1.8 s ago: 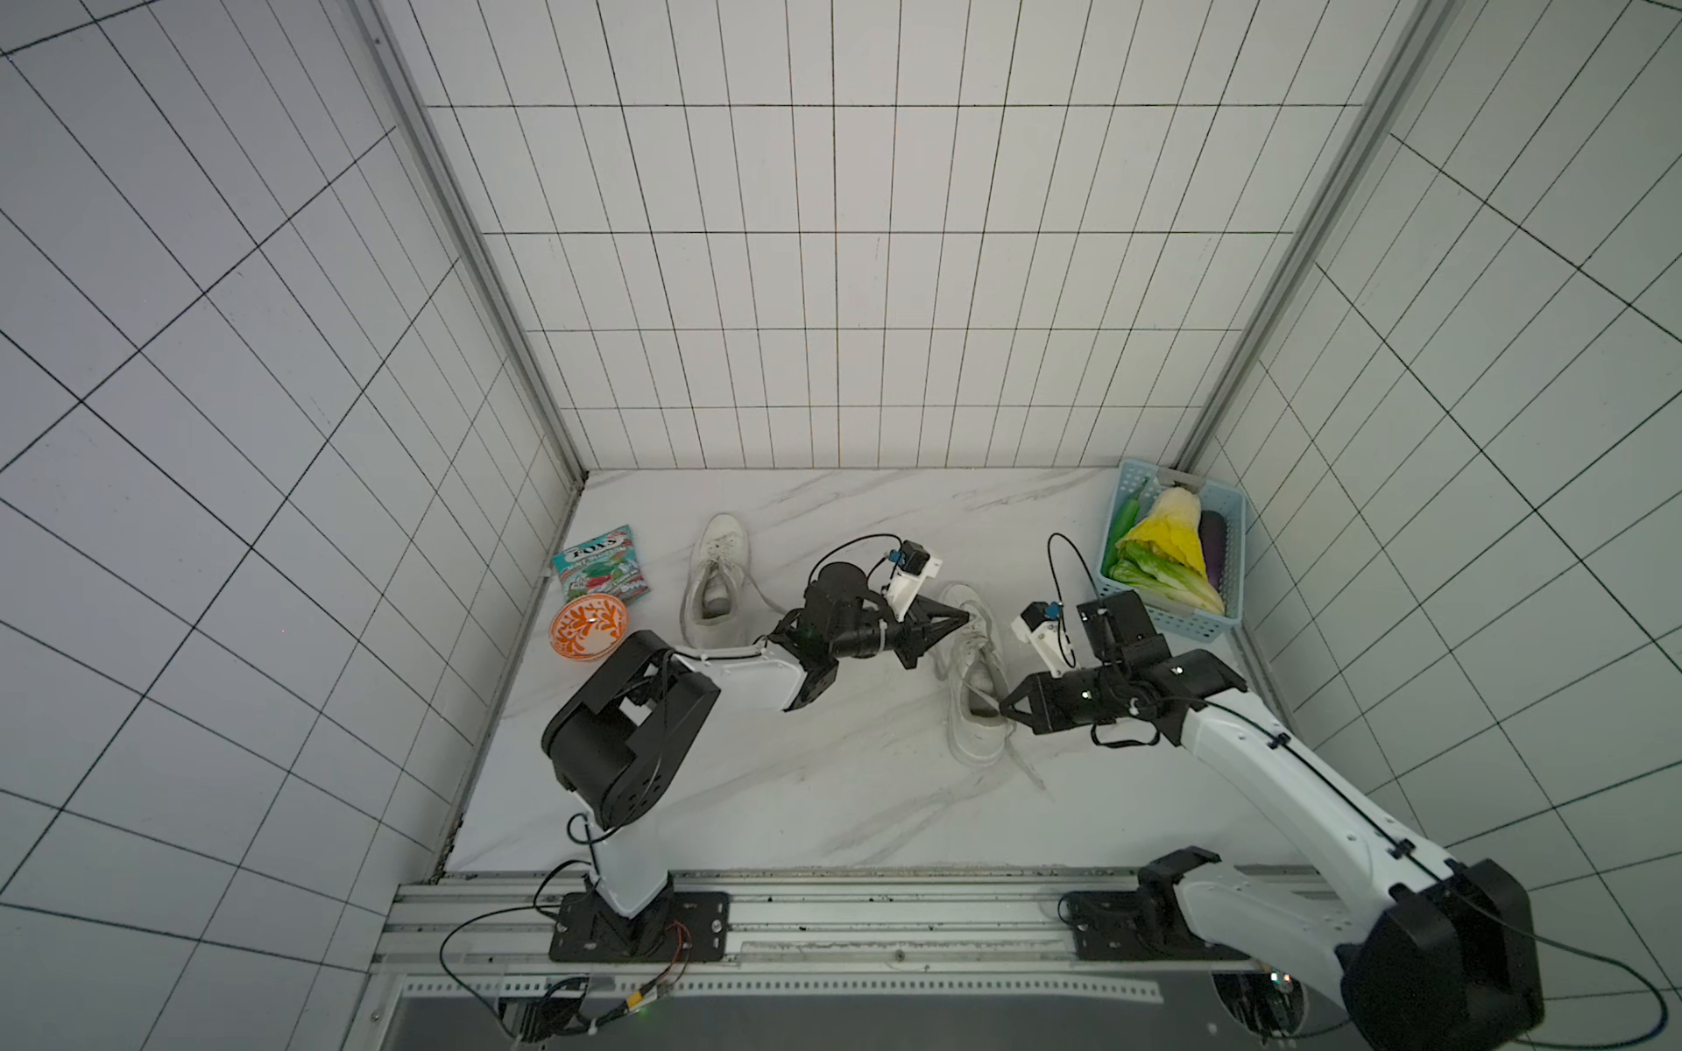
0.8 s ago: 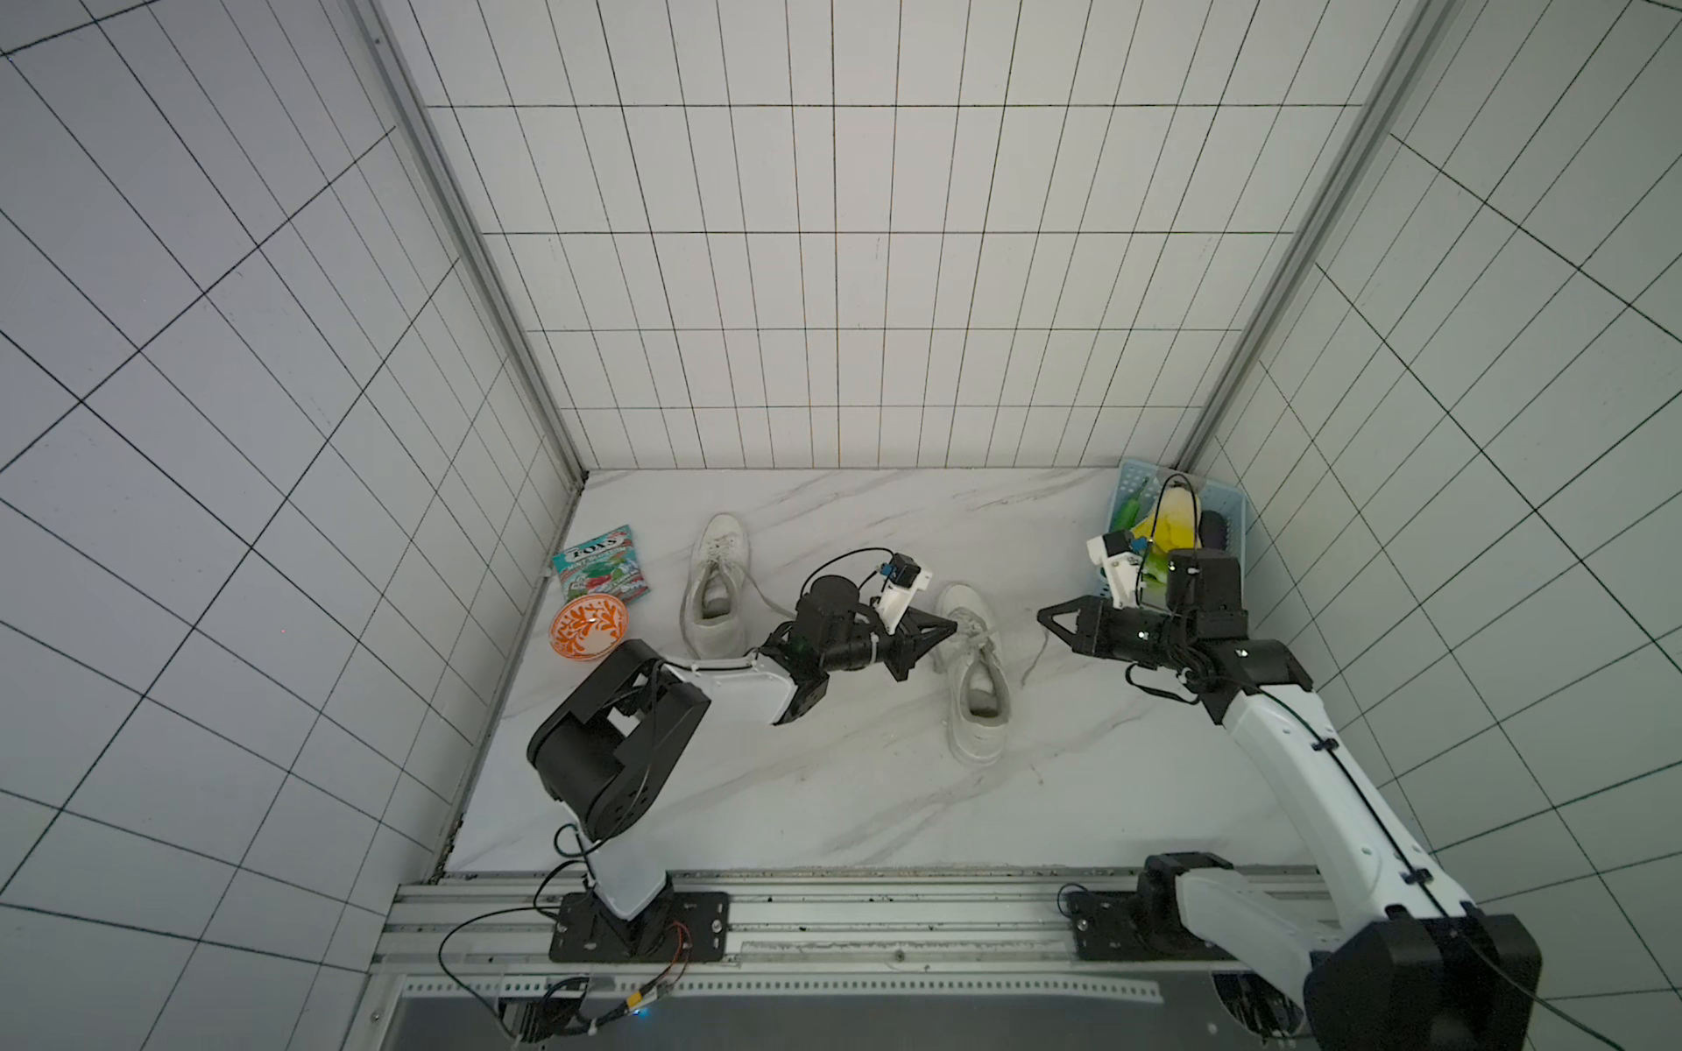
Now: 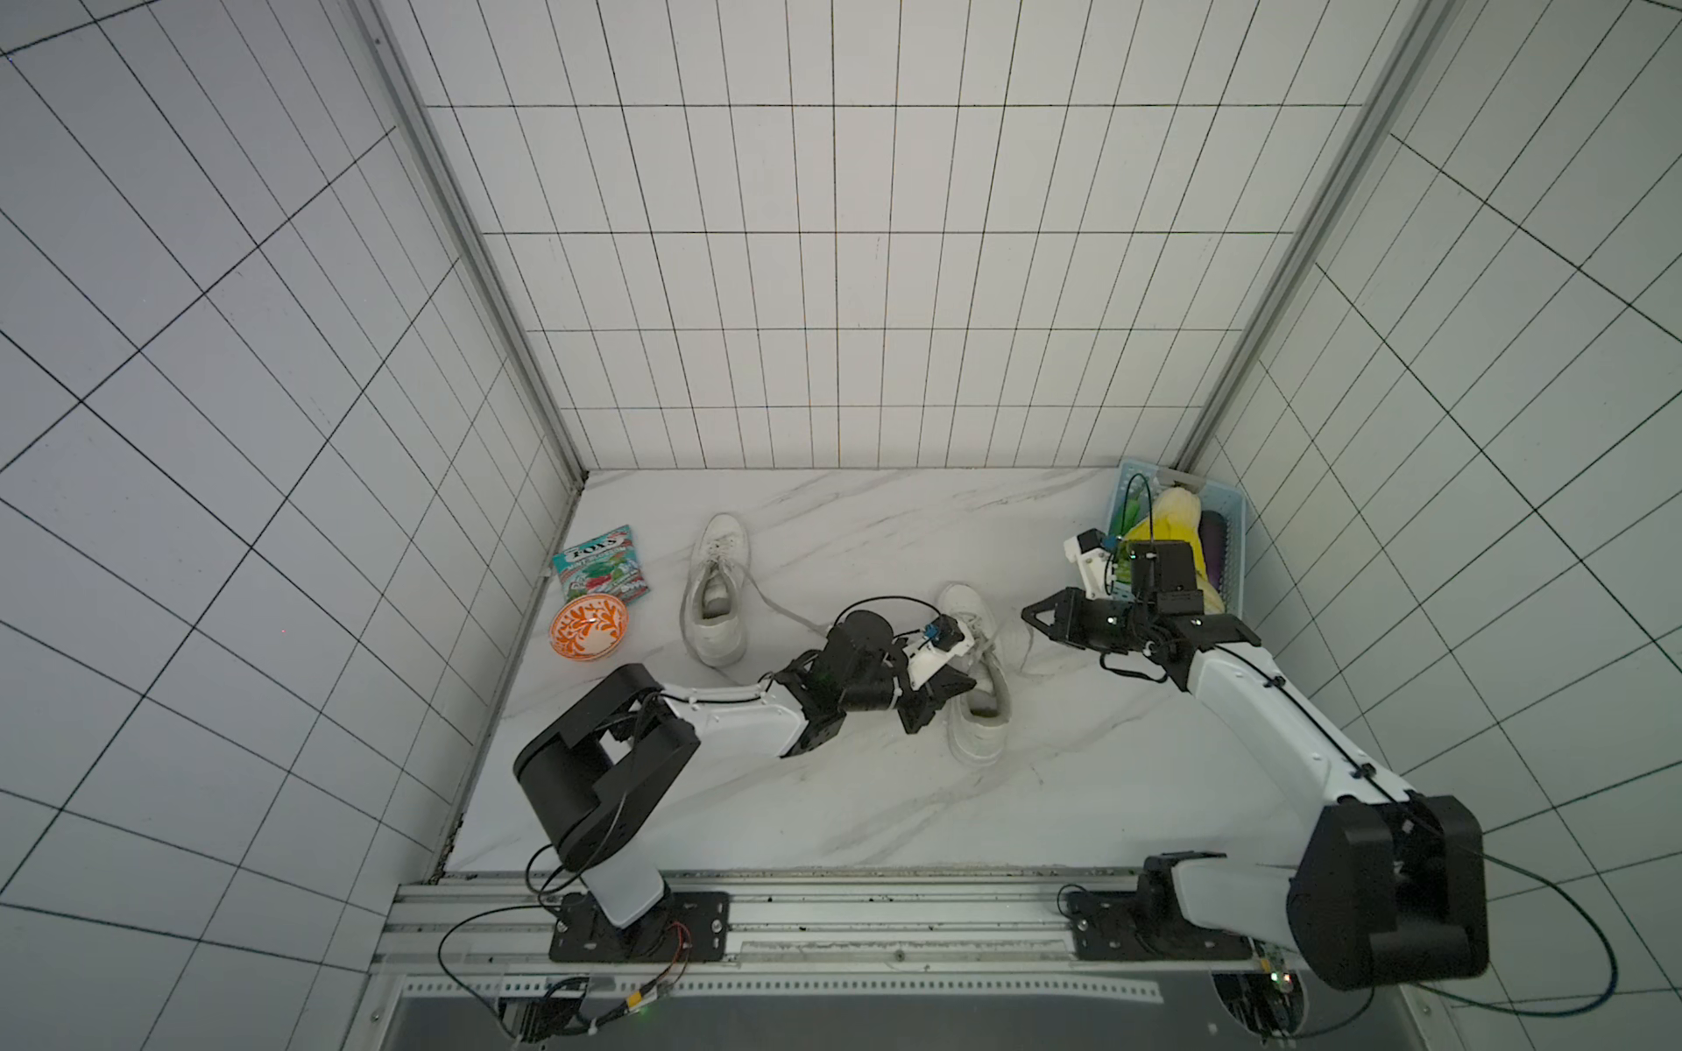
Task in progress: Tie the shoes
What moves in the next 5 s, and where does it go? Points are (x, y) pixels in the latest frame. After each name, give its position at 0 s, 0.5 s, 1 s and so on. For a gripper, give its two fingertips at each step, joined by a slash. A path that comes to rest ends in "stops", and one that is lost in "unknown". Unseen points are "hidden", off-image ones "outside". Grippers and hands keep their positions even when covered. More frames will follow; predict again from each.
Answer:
robot's left gripper: (970, 681)/(971, 682) (990, 705)/(992, 709) (975, 683)/(985, 709) (918, 642)/(942, 671) (935, 621)/(949, 624) (957, 631)/(968, 633) (966, 642)/(971, 642) (974, 636)/(975, 636) stops
robot's right gripper: (1023, 614)/(1024, 614) (1010, 620)/(1011, 620) (1006, 623)/(1007, 623) (1010, 621)/(1011, 621) (1007, 624)/(1008, 624) (1008, 624)/(1009, 624) (1009, 627)/(1010, 627) (1013, 625)/(1014, 625) (991, 638)/(992, 638) (983, 656)/(984, 656) (977, 656)/(979, 656)

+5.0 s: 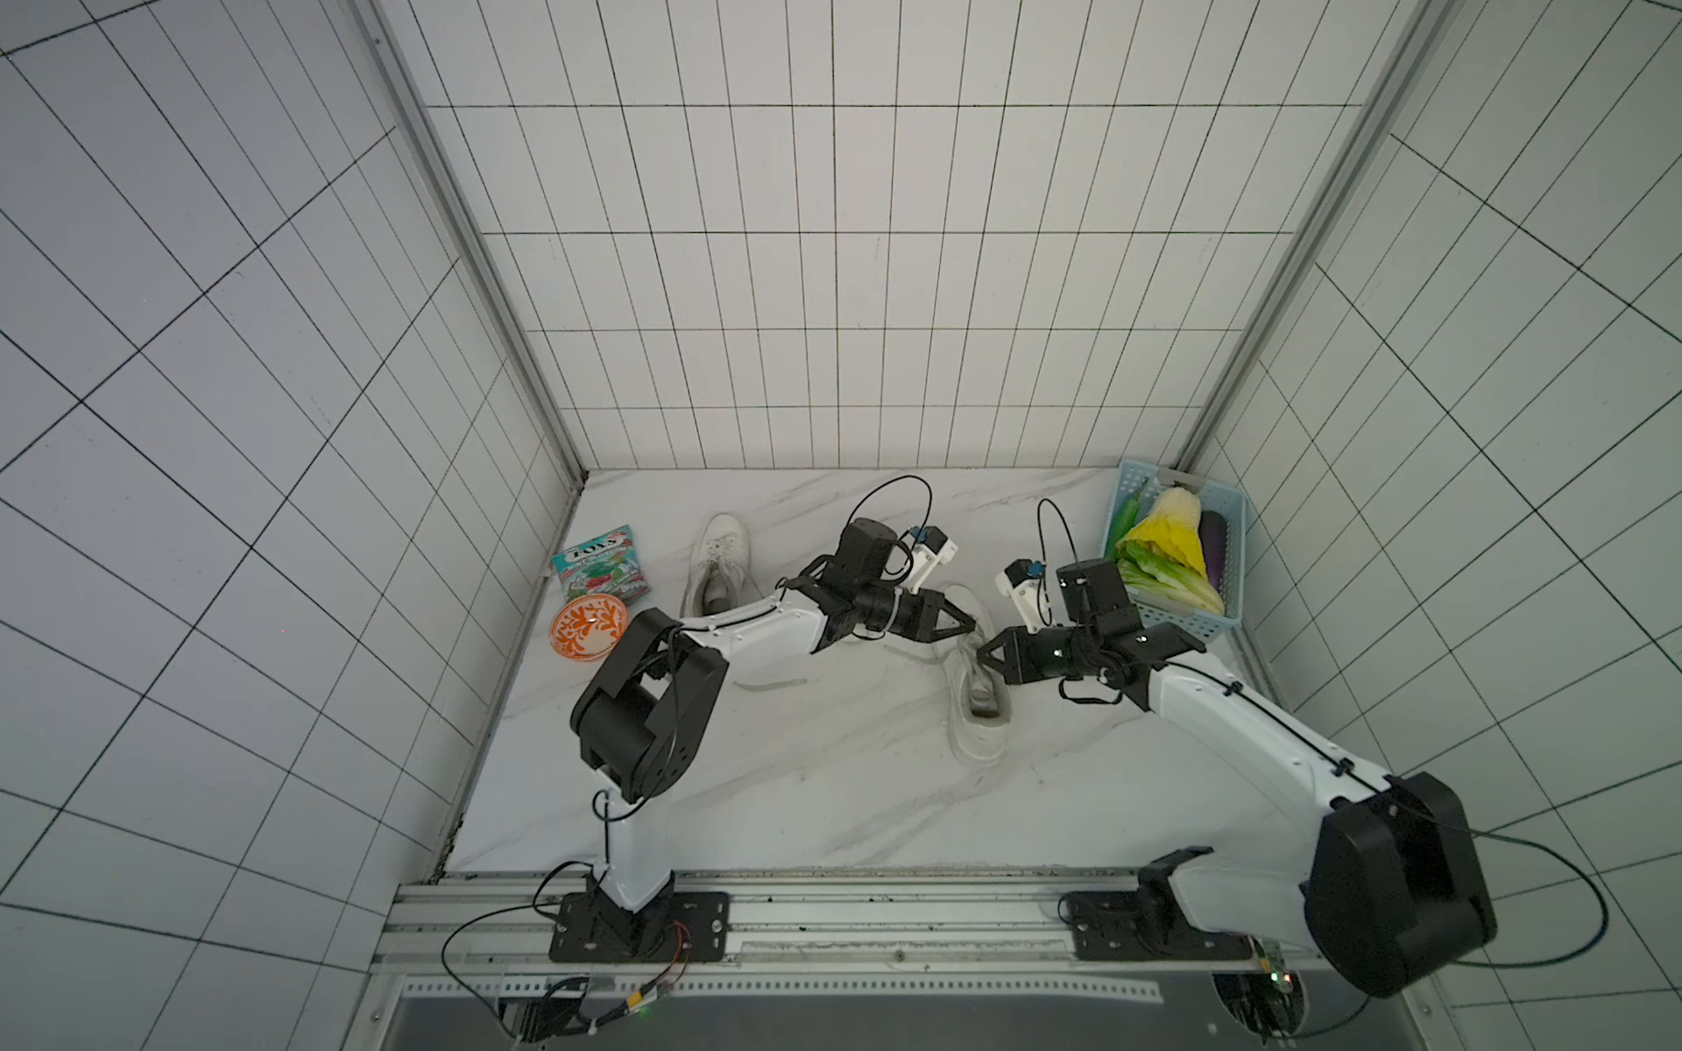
robot's left gripper: (972, 627)/(973, 627) (972, 624)/(973, 625) (972, 625)/(976, 626) (938, 604)/(950, 606) (937, 624)/(943, 624) (959, 636)/(968, 635) stops
robot's right gripper: (977, 656)/(979, 656) (977, 649)/(978, 649) (972, 639)/(973, 639) (971, 638)/(972, 638) (971, 638)/(972, 638) (971, 638)/(972, 638) (971, 638)/(972, 638) (971, 638)/(972, 638) (992, 640)/(1016, 635) (970, 682)/(997, 677) (958, 691)/(983, 685)

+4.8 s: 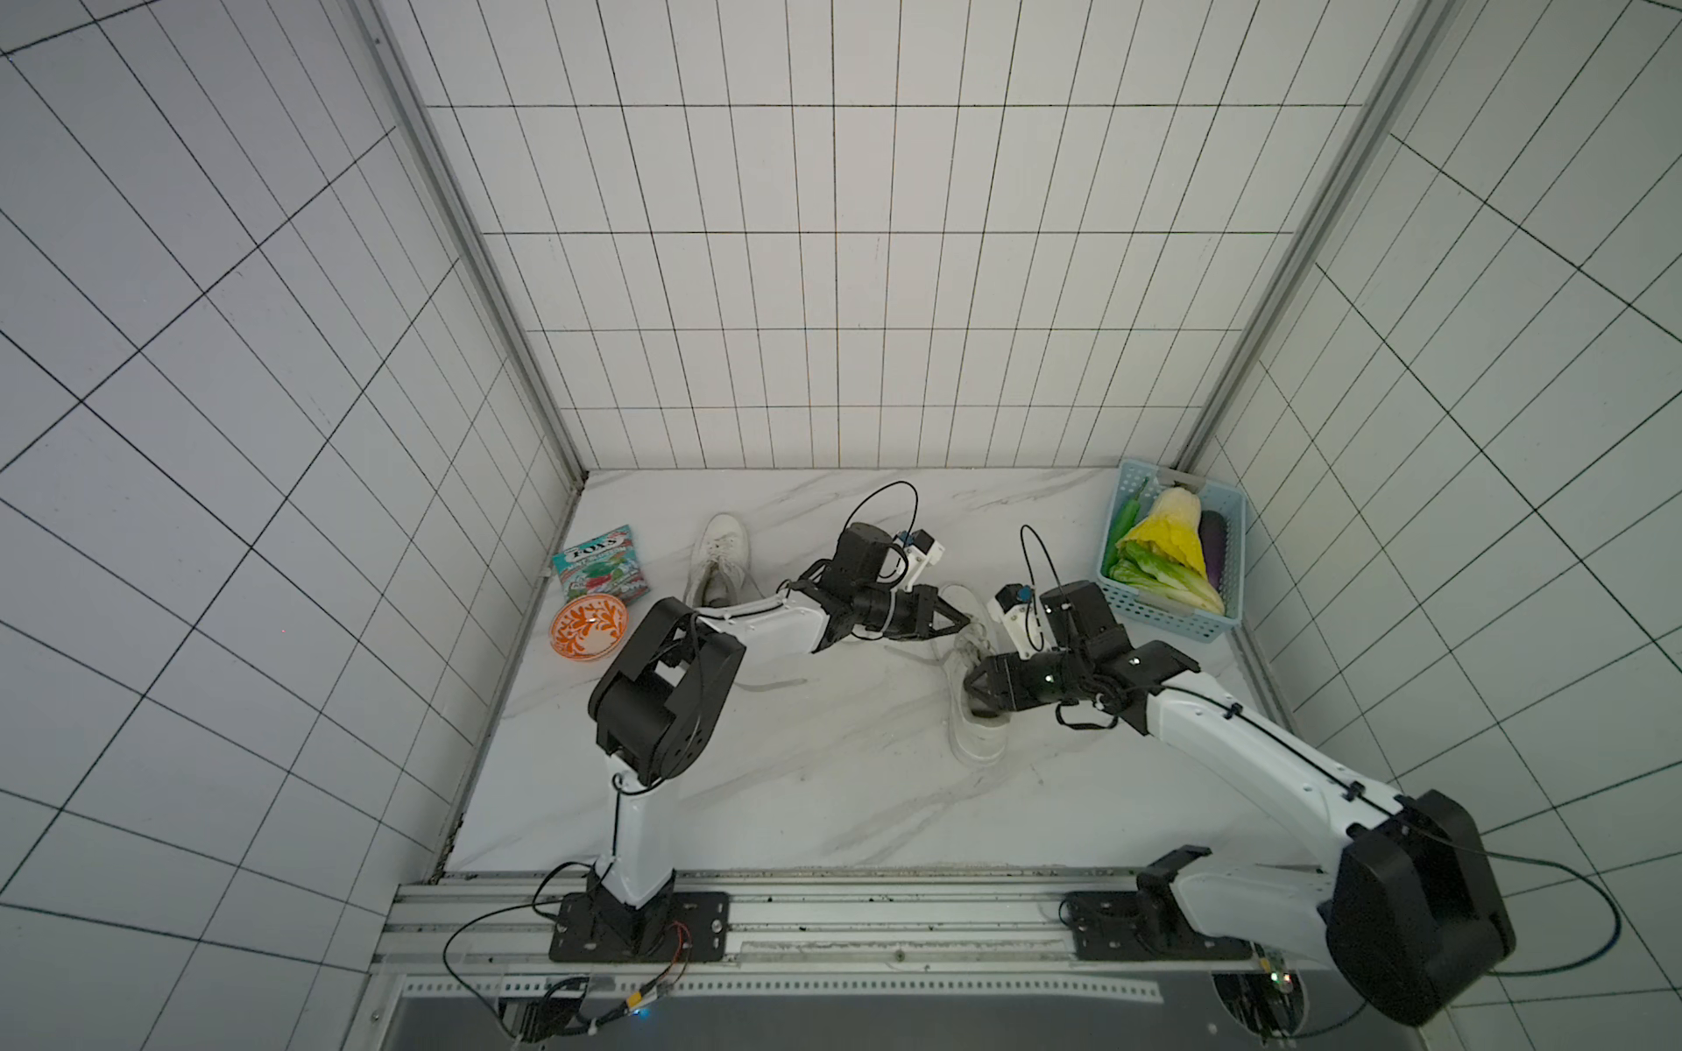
robot's left gripper: (966, 626)/(968, 626) (967, 625)/(968, 625) (961, 625)/(962, 625) (945, 618)/(946, 618) (921, 614)/(922, 614) (903, 615)/(904, 615) (889, 612)/(890, 612) (884, 610)/(897, 609) (931, 623)/(949, 622) (945, 636)/(957, 635) (951, 634)/(952, 634)
robot's right gripper: (964, 686)/(991, 681) (959, 689)/(981, 685) (976, 681)/(977, 681) (1012, 648)/(1013, 648) (1043, 649)/(1044, 649) (1068, 649)/(1070, 649) (1079, 649)/(1081, 649) (1058, 642)/(1060, 641) stops

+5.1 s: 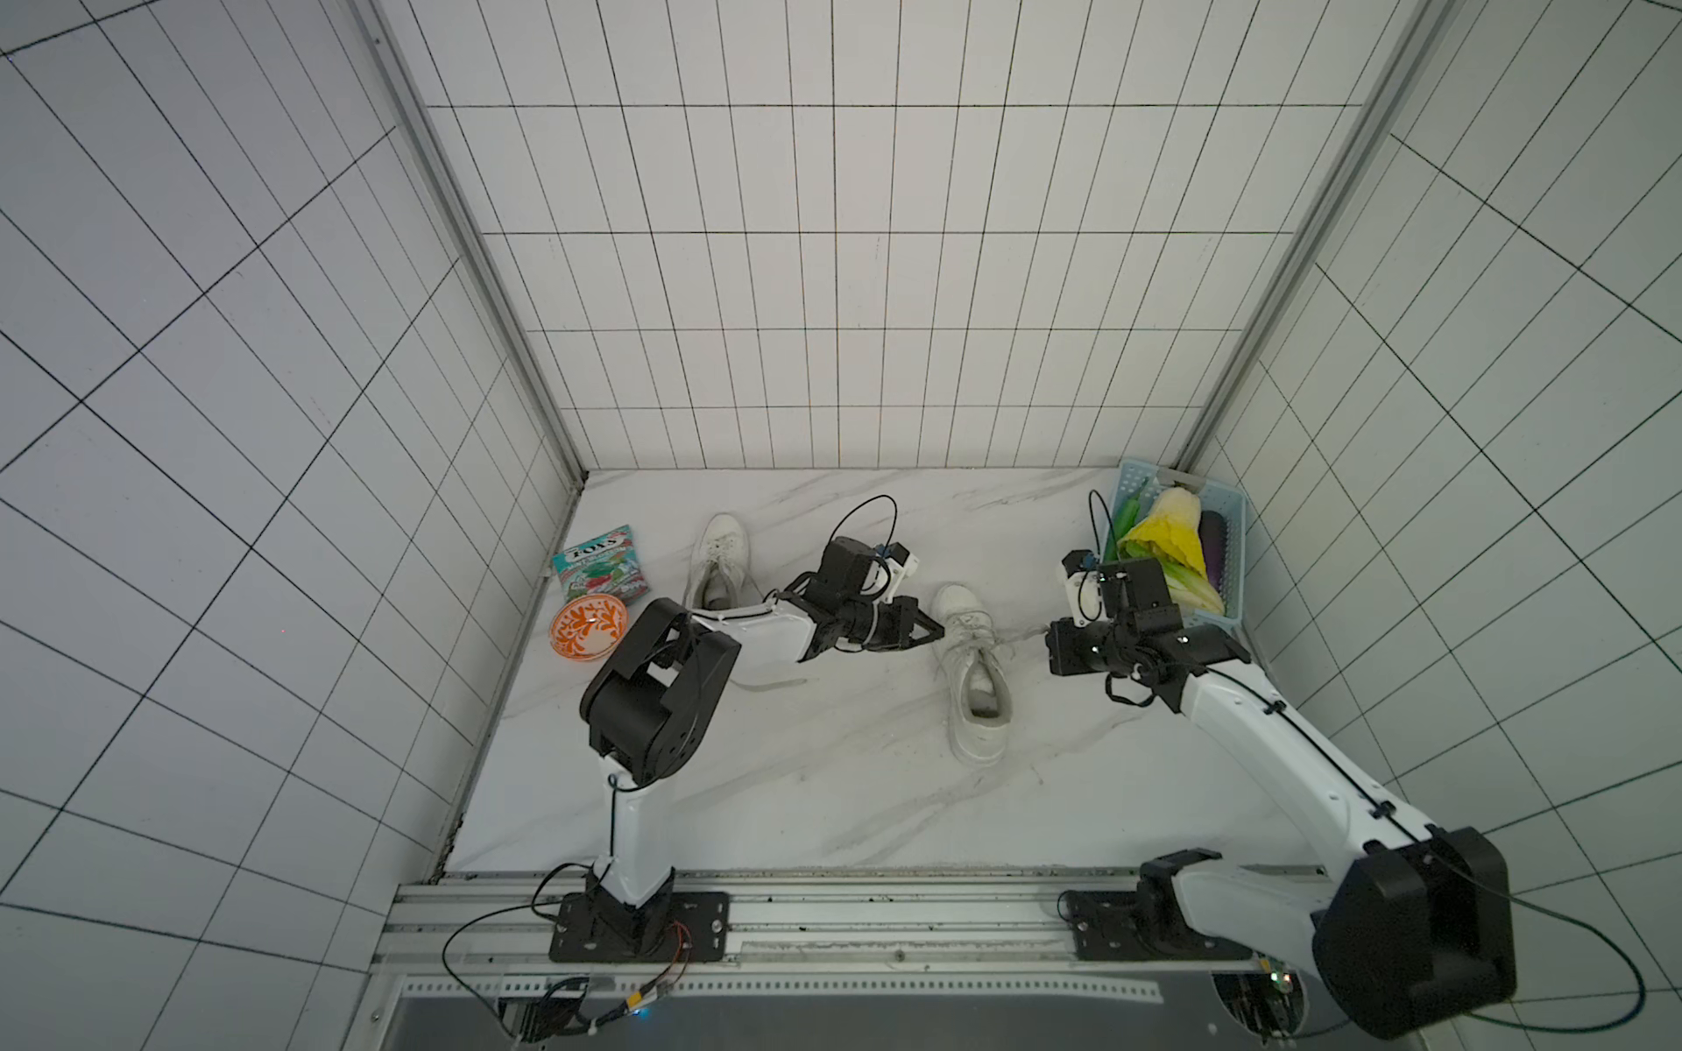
white lace-up sneaker: (972, 673) (972, 673) (972, 673) (972, 673) (972, 673) (972, 670) (975, 645) (985, 595) (989, 581) stops
robot's left gripper: (940, 634)/(941, 634) (907, 619)/(908, 619) (904, 619)/(905, 619) (893, 615)/(906, 614) (816, 573)/(842, 578) (782, 589)/(815, 590) (755, 587)/(794, 585) (708, 594)/(753, 579) (686, 601)/(719, 582) (691, 617)/(711, 607) (695, 614)/(706, 608)
robot's right gripper: (1048, 641)/(1050, 641) (1067, 649)/(1069, 649) (1068, 653)/(1070, 652) (1049, 645)/(1075, 643) (1018, 646)/(1062, 636) (986, 678)/(1012, 671) (1007, 646)/(1011, 645) (1015, 577)/(1020, 576) (1015, 544)/(1061, 537) (899, 629)/(934, 606) (858, 627)/(881, 609)

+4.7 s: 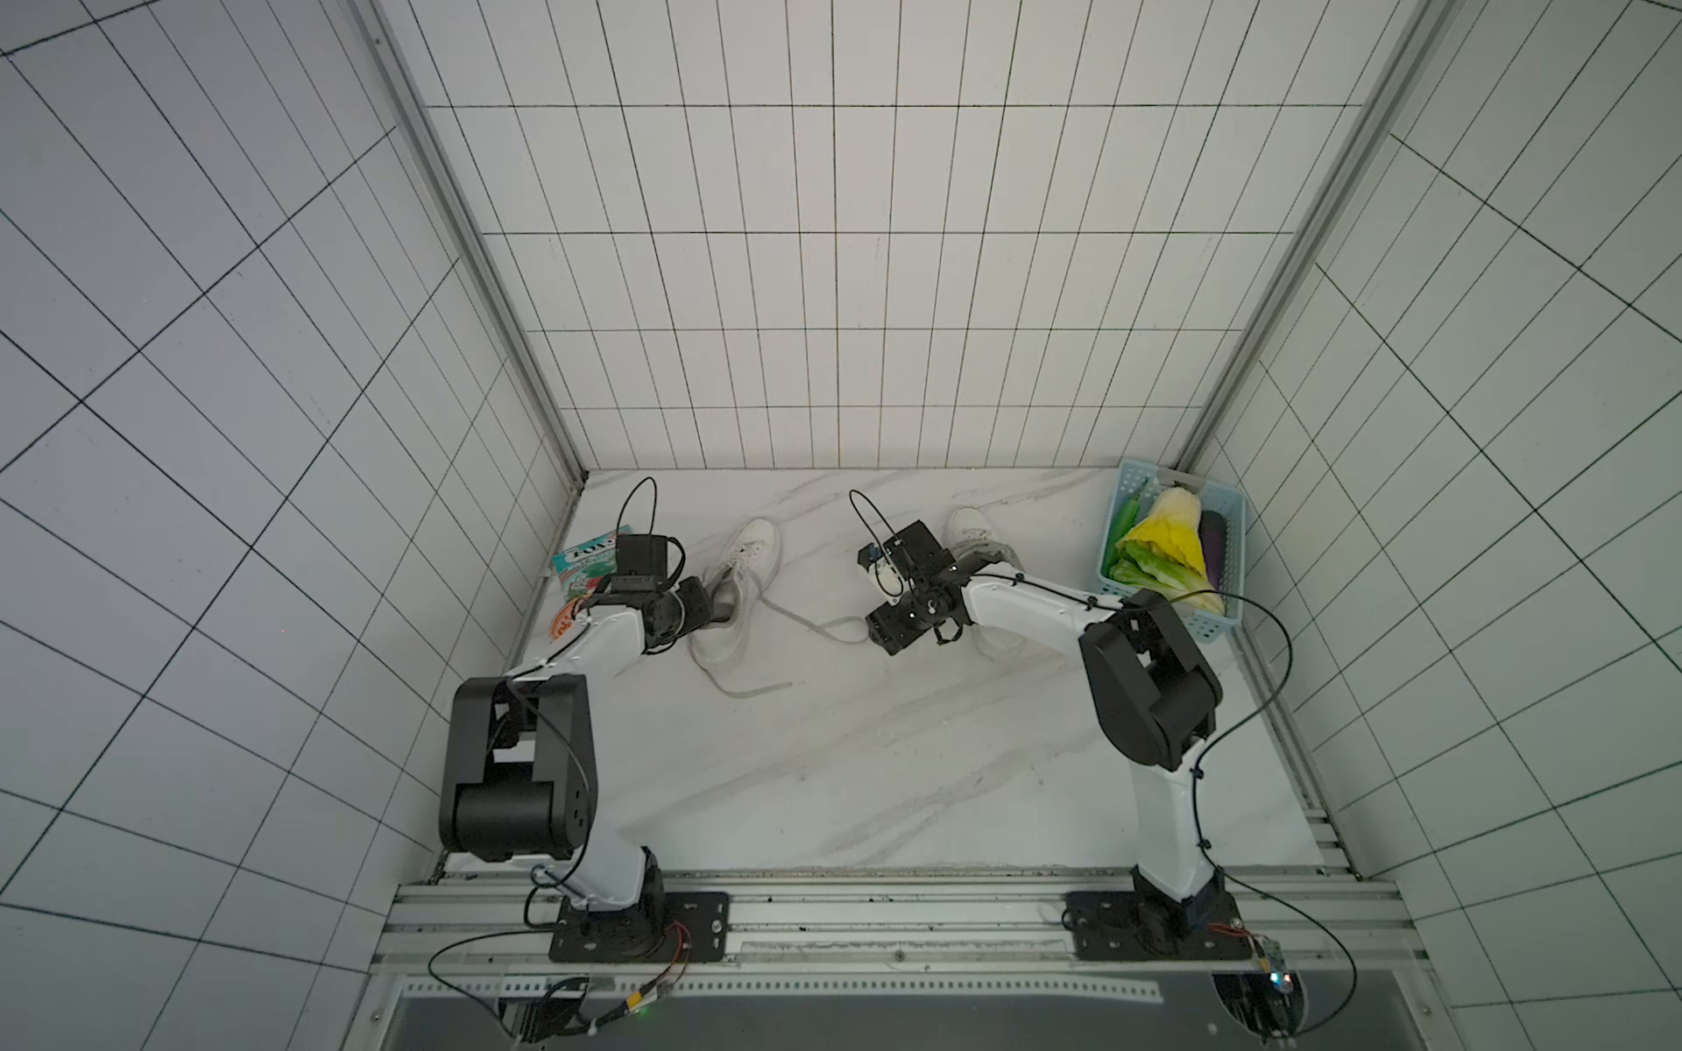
white lace-up sneaker: (733, 591) (733, 591) (803, 634) (849, 661) stops
robot's left gripper: (695, 614)/(707, 608) (695, 613)/(703, 608) (761, 645)/(768, 642) (812, 684)/(831, 674) (729, 688)/(765, 664) (732, 710)/(771, 694) (762, 689)/(764, 689) (789, 641)/(790, 641) (816, 633)/(818, 633) (815, 626)/(819, 624) (797, 584)/(833, 590)
robot's right gripper: (874, 636)/(905, 613) (853, 625)/(866, 615) (933, 591)/(934, 590) (1022, 608)/(1023, 608) (1036, 619)/(1038, 619) (1039, 659)/(1041, 659) (1037, 658)/(1073, 653) (929, 659)/(959, 633) (828, 691)/(850, 659) (817, 661)/(818, 660) (911, 599)/(912, 598)

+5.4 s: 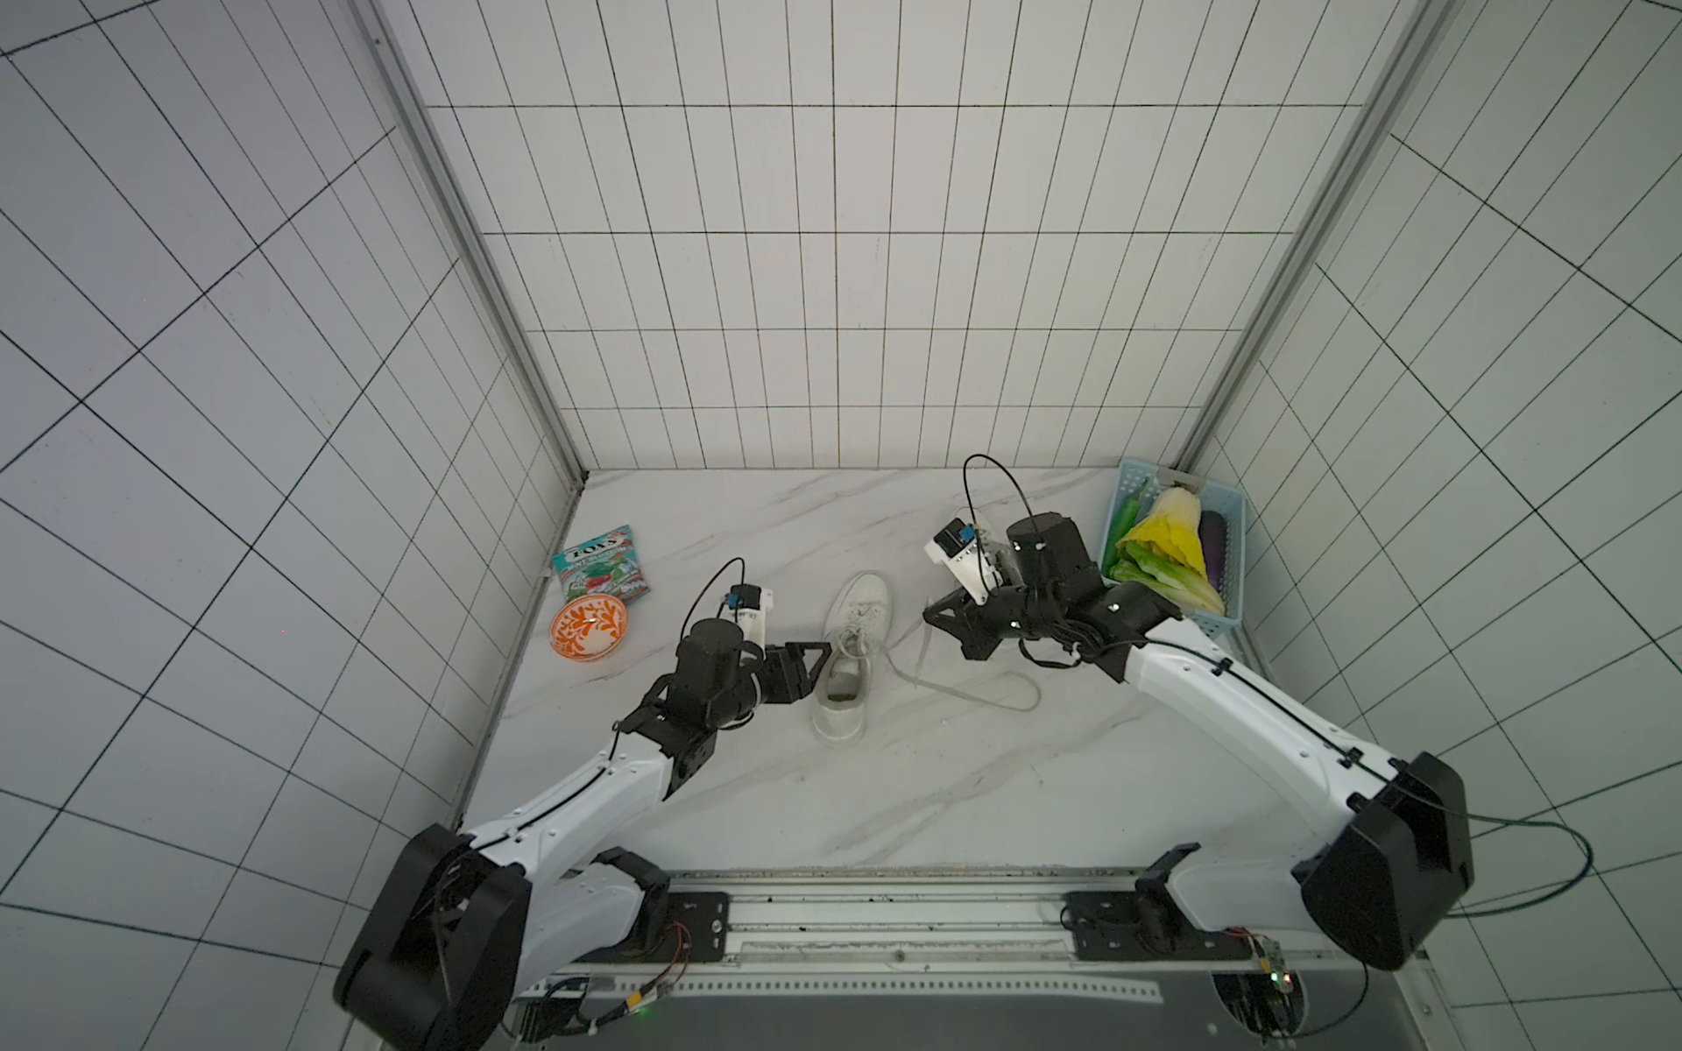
robot's left gripper: (795, 652)/(826, 650) (824, 702)/(853, 699) (799, 634)/(834, 637) (863, 595)/(891, 612) (900, 612)/(902, 614) (858, 587)/(859, 588) (856, 591)/(857, 591) (858, 591)/(862, 591) (859, 591)/(862, 591) (859, 590)/(863, 590) (863, 575)/(870, 575)
robot's right gripper: (926, 615)/(927, 614) (936, 609)/(937, 608) (933, 582)/(934, 581) (926, 568)/(926, 567) (926, 565)/(927, 564) (926, 547)/(930, 545) (982, 563)/(1017, 555) (960, 687)/(997, 672) (957, 704)/(994, 688) (965, 707)/(995, 698) (1008, 678)/(1046, 677)

